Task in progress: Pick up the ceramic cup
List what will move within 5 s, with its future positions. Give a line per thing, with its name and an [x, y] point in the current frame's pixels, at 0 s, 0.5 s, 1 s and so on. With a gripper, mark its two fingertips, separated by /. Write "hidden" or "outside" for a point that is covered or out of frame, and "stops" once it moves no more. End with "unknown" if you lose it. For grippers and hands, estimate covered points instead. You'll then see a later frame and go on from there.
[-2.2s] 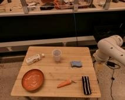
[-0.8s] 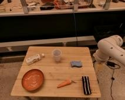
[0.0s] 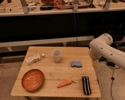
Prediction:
robot's right gripper: [93, 67]/[88, 53] [88, 63]/[82, 51] [83, 60]/[77, 49] [80, 59]/[73, 47] [76, 57]/[69, 46] [72, 56]/[64, 46] [70, 55]/[61, 46] [68, 55]/[60, 46] [67, 56]/[58, 47] [67, 56]/[57, 48] [66, 57]/[57, 49]

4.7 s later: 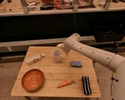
translucent plastic cup: [57, 55] [57, 55] [57, 55] [57, 55] [57, 55] [57, 55] [57, 55] [57, 55] [57, 55] [56, 55] [54, 54]
robot's right gripper: [66, 56]/[57, 48] [65, 57]/[56, 49] [65, 57]/[55, 50] [64, 58]/[54, 52] [64, 58]/[54, 52] [64, 59]/[53, 53] [63, 59]/[53, 53] [63, 59]/[53, 53] [62, 59]/[52, 54] [60, 58]/[55, 55] [58, 55]/[57, 55]

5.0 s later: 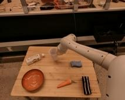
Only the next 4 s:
translucent plastic cup: [54, 54] [54, 52] [52, 52] [51, 51] [49, 50] [48, 50] [47, 49] [46, 48] [46, 47]
robot's right gripper: [58, 55]/[57, 55] [58, 54]/[57, 54] [57, 53]/[56, 53] [56, 53]/[55, 52] [54, 52]/[53, 52] [53, 51]/[52, 51] [52, 50]/[51, 50] [51, 49]/[50, 49] [51, 48]/[50, 48]

